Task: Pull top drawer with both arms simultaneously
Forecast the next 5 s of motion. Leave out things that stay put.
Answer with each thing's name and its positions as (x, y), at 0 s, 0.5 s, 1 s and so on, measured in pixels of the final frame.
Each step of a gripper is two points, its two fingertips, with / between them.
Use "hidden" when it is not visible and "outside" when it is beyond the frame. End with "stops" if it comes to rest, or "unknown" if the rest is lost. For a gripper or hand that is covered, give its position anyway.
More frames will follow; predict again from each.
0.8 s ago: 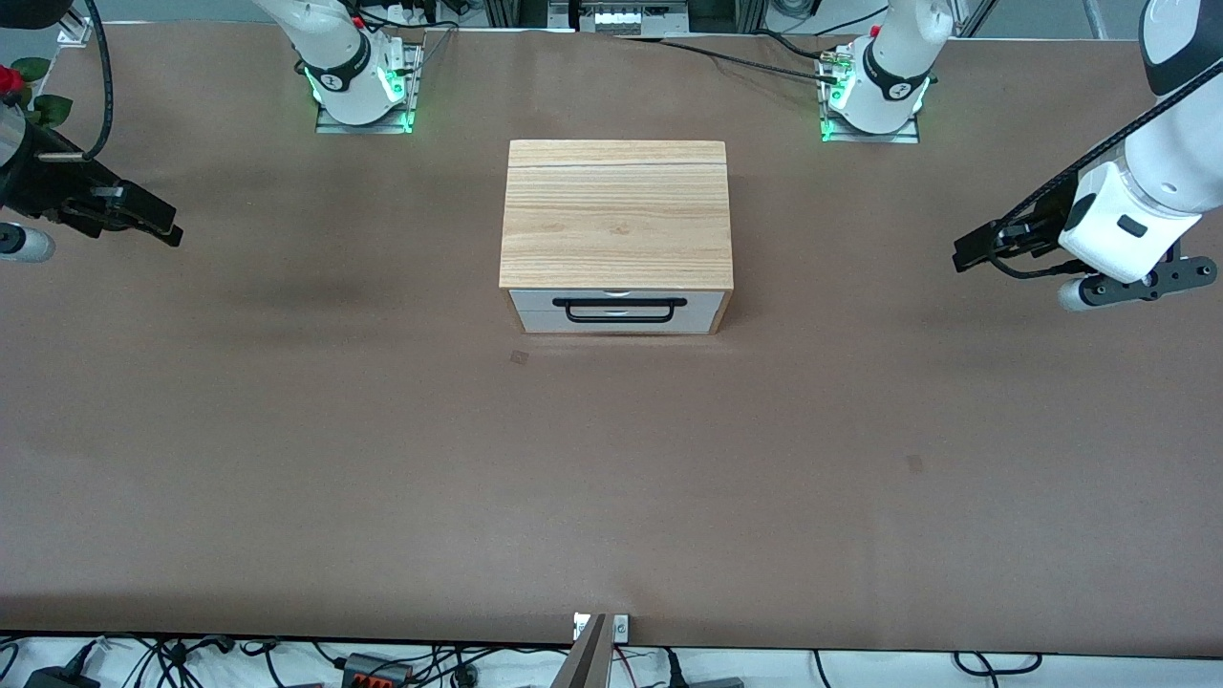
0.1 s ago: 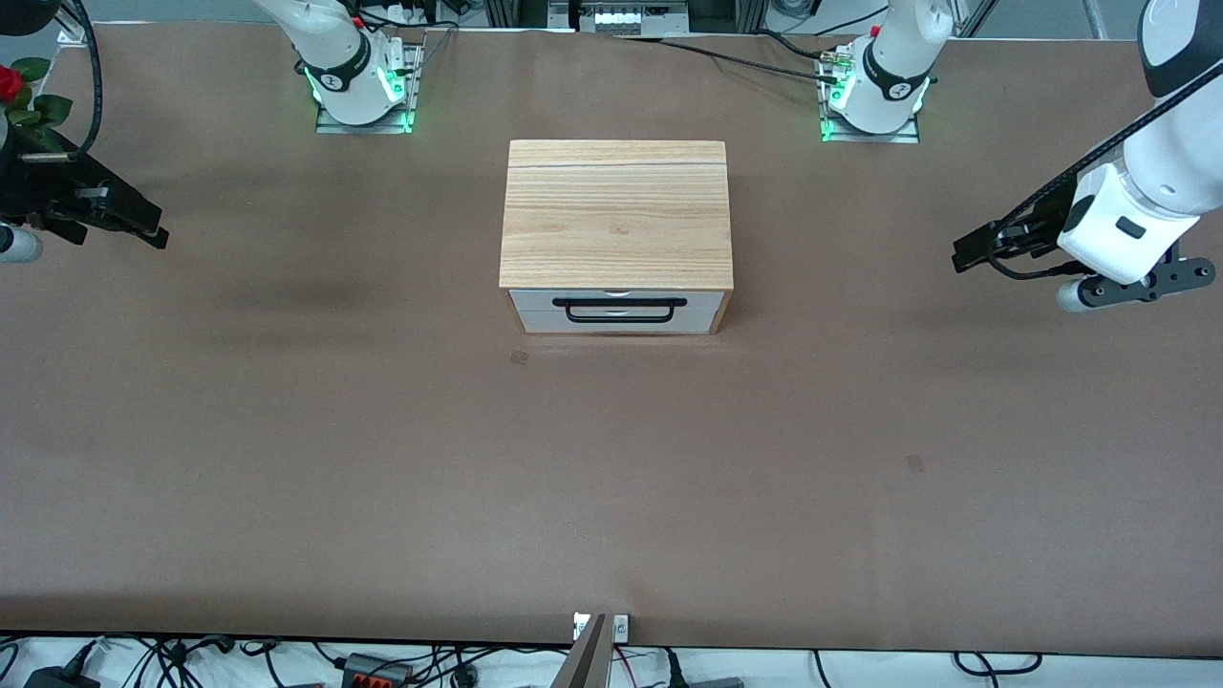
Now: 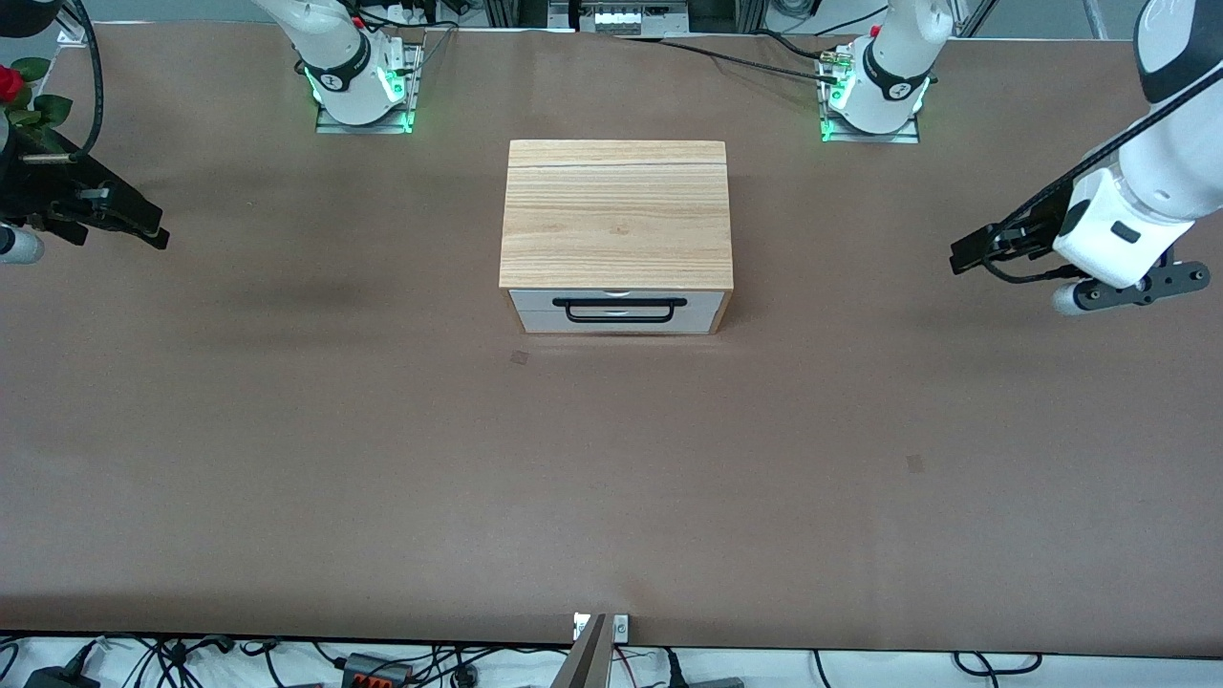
wooden drawer with white front and black handle: (615, 233) (615, 233) (615, 233) (615, 233) (615, 233) (615, 233) (615, 233) (615, 233) (615, 233) (615, 240) (614, 262)
robot's left gripper: (955, 266)/(1024, 253) (872, 292)/(936, 286) (768, 340)/(811, 338) (722, 354)/(744, 359) (665, 322)/(679, 336) (660, 324)/(671, 333) (657, 318)/(665, 324) (651, 309)/(655, 313) (652, 311)/(653, 314) (652, 316)/(653, 319) (650, 346)/(652, 349)
robot's right gripper: (87, 239)/(162, 242) (131, 261)/(200, 263) (262, 292)/(312, 286) (436, 334)/(467, 320) (554, 349)/(570, 328) (580, 334)/(589, 316) (586, 315)/(588, 307) (584, 314)/(586, 309) (584, 314)/(585, 309) (583, 319)/(585, 314) (581, 347)/(582, 342)

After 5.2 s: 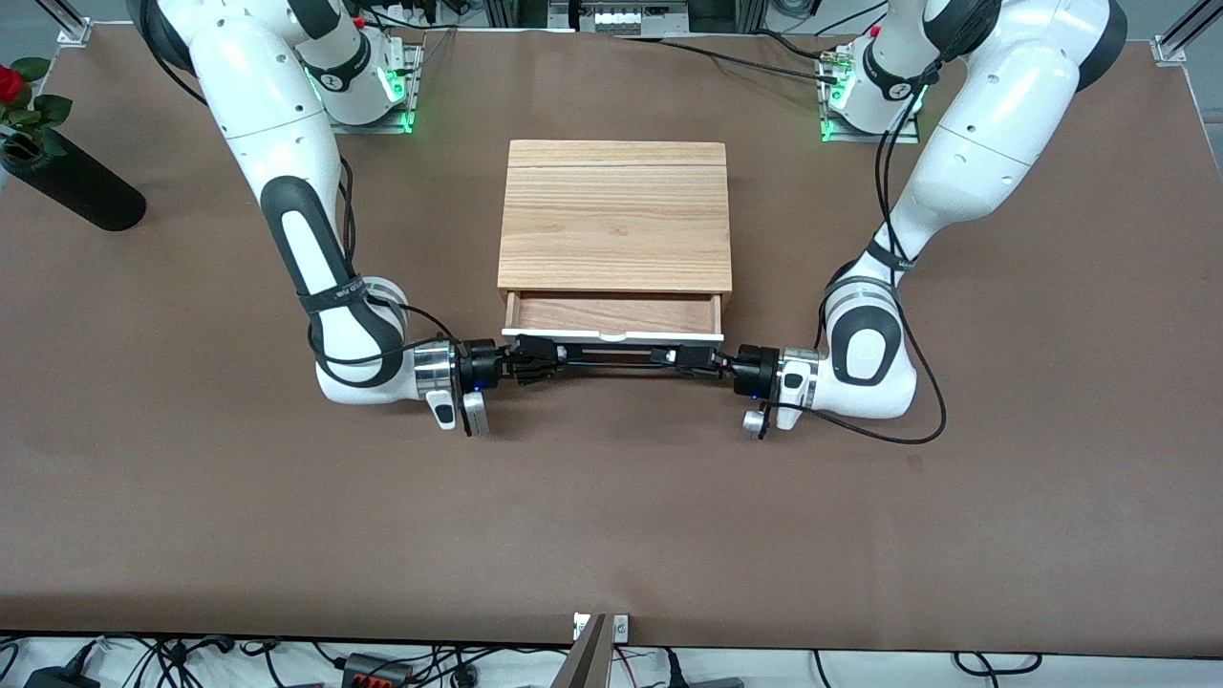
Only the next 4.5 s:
robot's left gripper: (650, 357)/(652, 360) (650, 370)/(651, 373) (656, 379)/(659, 384) (688, 395)/(701, 413) (753, 388)/(787, 416) (886, 334)/(939, 364) (977, 260)/(1047, 286) (949, 232)/(1019, 251) (934, 230)/(1005, 243) (941, 233)/(1012, 240)
robot's right gripper: (580, 358)/(581, 353) (580, 370)/(581, 366) (541, 401)/(546, 381) (498, 407)/(514, 382) (390, 411)/(429, 379) (266, 366)/(322, 337) (154, 296)/(228, 273) (111, 272)/(185, 260) (99, 245)/(174, 239) (100, 237)/(174, 236)

